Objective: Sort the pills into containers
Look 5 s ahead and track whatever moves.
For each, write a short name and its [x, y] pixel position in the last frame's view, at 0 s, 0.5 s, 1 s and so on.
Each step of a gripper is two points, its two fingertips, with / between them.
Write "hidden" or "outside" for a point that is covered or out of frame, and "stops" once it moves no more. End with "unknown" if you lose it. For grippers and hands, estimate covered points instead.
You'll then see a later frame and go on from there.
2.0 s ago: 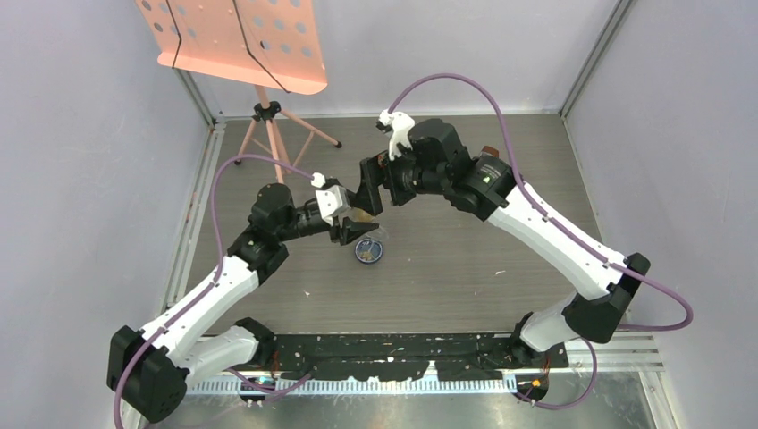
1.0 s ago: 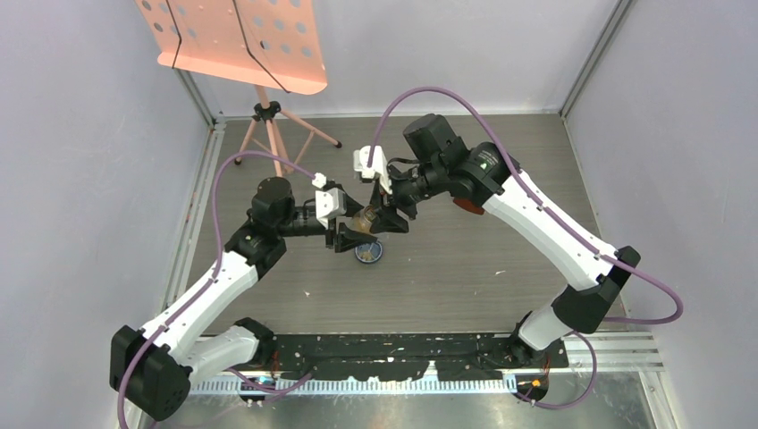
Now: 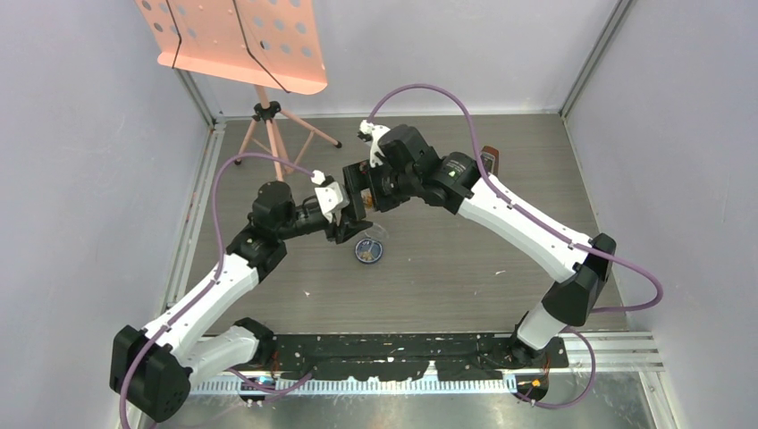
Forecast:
amber pill bottle: [361, 205] [358, 217] [362, 222] [359, 226] [355, 222] [352, 215] [352, 215] [355, 221] [355, 223] [353, 223] [350, 214]
robot's left gripper: [363, 202]/[371, 220] [367, 208]/[372, 227] [369, 220]/[371, 240] [369, 226]/[370, 246] [367, 222]/[369, 242] [357, 208]/[364, 226] [357, 205]/[365, 224] [364, 217]/[367, 237] [365, 224]/[367, 244] [365, 222]/[367, 242] [356, 208]/[363, 226]
robot's right gripper: [342, 214]/[372, 203] [357, 214]/[376, 193] [367, 235]/[370, 206] [366, 237]/[367, 210] [362, 235]/[364, 218] [348, 216]/[362, 210] [347, 203]/[375, 191] [357, 225]/[364, 198] [359, 231]/[360, 205] [361, 230]/[363, 210] [348, 216]/[358, 203]

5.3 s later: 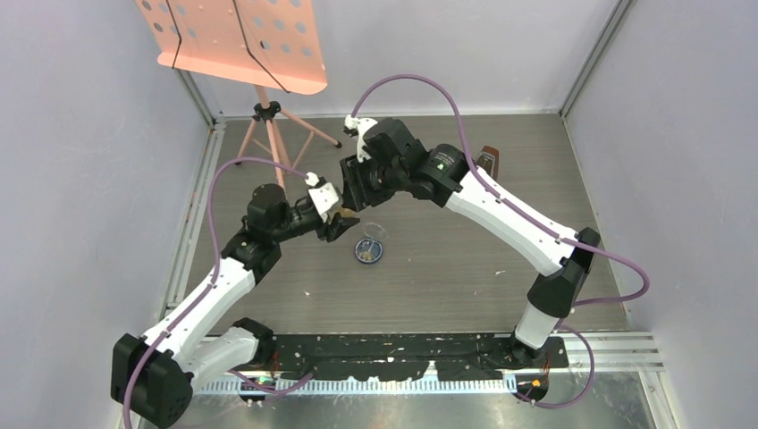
amber pill bottle: [347, 207] [351, 205] [354, 221] [353, 226] [353, 227] [350, 217] [348, 207] stops
robot's left gripper: [350, 200]/[359, 218] [353, 200]/[361, 218] [361, 217]/[365, 238] [362, 226]/[364, 246] [362, 226]/[364, 246] [357, 207]/[362, 227] [349, 197]/[358, 215] [351, 200]/[360, 218] [357, 207]/[364, 226] [359, 209]/[365, 229] [355, 202]/[362, 221]
robot's right gripper: [343, 205]/[357, 198] [356, 187]/[384, 179] [361, 234]/[365, 198] [357, 233]/[359, 202] [357, 238]/[358, 213] [352, 220]/[358, 205] [342, 203]/[356, 197] [343, 189]/[367, 179] [356, 222]/[366, 195] [356, 221]/[361, 206] [349, 212]/[359, 201]

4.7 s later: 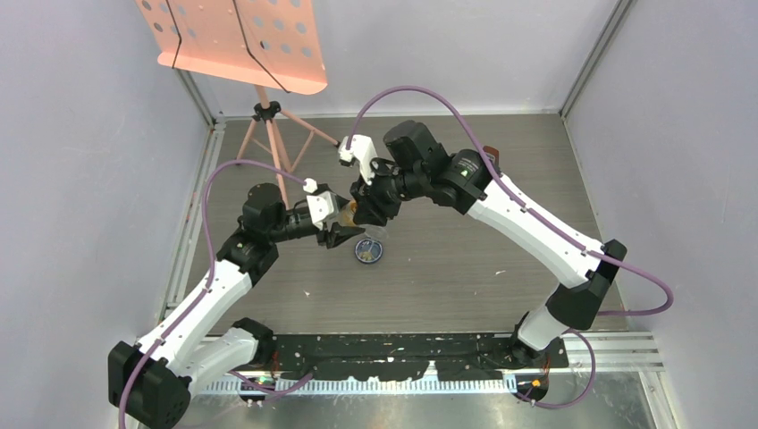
amber pill bottle: [349, 213] [347, 209] [347, 208] [347, 206] [348, 205] [399, 203] [436, 211] [442, 220] [445, 226] stops
robot's left gripper: [359, 208]/[365, 227] [354, 201]/[361, 219] [352, 198]/[361, 216] [353, 195]/[362, 213] [352, 193]/[361, 211] [342, 194]/[361, 225] [312, 189]/[343, 208] [308, 191]/[339, 205] [307, 201]/[337, 210] [320, 226]/[332, 224] [330, 255]/[332, 255]
robot's right gripper: [356, 218]/[361, 205] [347, 209]/[360, 200] [344, 202]/[360, 199] [338, 203]/[363, 195] [339, 203]/[358, 196] [377, 192]/[397, 187] [440, 218]/[459, 216] [441, 223]/[460, 221] [437, 218]/[460, 217] [409, 190]/[433, 187] [385, 213]/[401, 212]

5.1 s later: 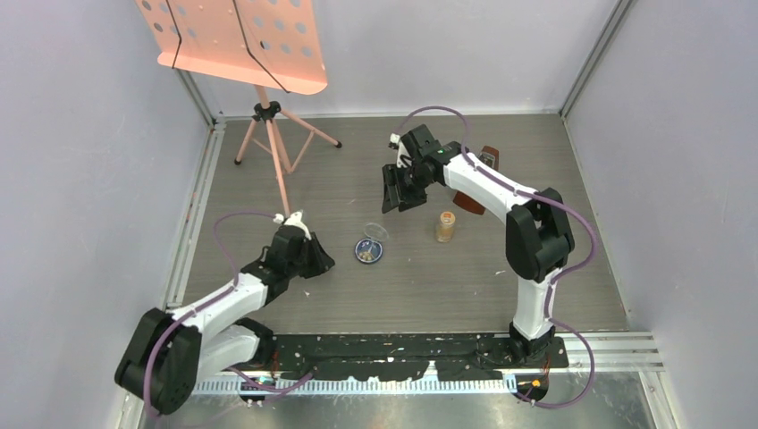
round blue pill case with clear lid: [371, 244] [371, 244] [370, 249] [373, 259] [373, 260] stops
robot's left gripper: [330, 262]/[332, 261] [347, 267]/[348, 267] [352, 261]/[352, 261] [354, 259]/[354, 259] [348, 261]/[348, 261] [354, 278]/[354, 278] [358, 279]/[359, 278] stops
robot's right gripper: [384, 211]/[399, 210] [385, 224]/[400, 223] [380, 229]/[392, 228] [380, 237]/[392, 237] [379, 229]/[389, 229] [379, 238]/[387, 237] [380, 237]/[387, 237] [378, 239]/[384, 239] [379, 243]/[382, 242] [377, 253]/[381, 252] [376, 263]/[379, 263]

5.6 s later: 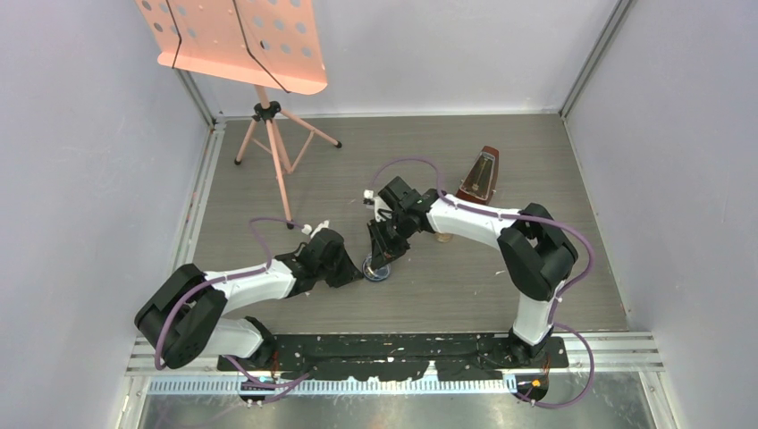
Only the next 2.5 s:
robot's left gripper: [359, 275]/[360, 274] [359, 274]/[360, 274] [359, 274]/[361, 273] [358, 274]/[360, 273] [317, 242]/[338, 237] [248, 232]/[287, 226]
robot's right gripper: [373, 268]/[377, 267] [374, 270]/[379, 268] [375, 267]/[380, 265] [376, 266]/[382, 263] [416, 193]/[428, 191] [510, 179]/[553, 189]

